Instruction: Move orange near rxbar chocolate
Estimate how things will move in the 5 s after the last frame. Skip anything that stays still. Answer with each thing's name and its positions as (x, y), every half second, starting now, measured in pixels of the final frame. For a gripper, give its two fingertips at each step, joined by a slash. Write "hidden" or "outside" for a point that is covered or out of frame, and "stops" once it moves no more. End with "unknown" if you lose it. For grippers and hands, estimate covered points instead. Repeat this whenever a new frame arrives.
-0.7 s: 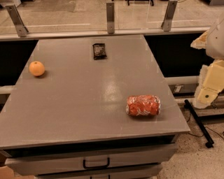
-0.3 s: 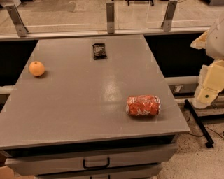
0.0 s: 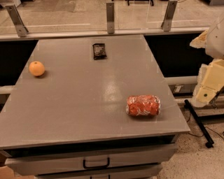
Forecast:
robot gripper: (197, 105)/(190, 44) (158, 94)/(156, 40) (119, 85)/(121, 32) (92, 79)/(97, 25) (87, 77)/(95, 24) (61, 72)/(72, 29) (40, 71)/(53, 34) (27, 75)/(41, 43) (23, 80)/(37, 51) (26, 81)/(36, 58) (32, 77)/(37, 64)

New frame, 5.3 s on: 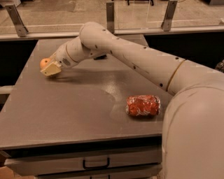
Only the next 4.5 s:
orange: (47, 65) (70, 57) (75, 56) (86, 54) (97, 52) (105, 51) (108, 53) (110, 54) stops
robot gripper: (42, 72)/(48, 59) (65, 64)/(71, 51) (70, 63)/(76, 50) (81, 61)/(87, 48) (92, 59)/(98, 46) (100, 59)/(106, 46) (103, 60)/(109, 47) (105, 61)/(111, 48) (106, 67)/(116, 44) (109, 65)/(122, 38)

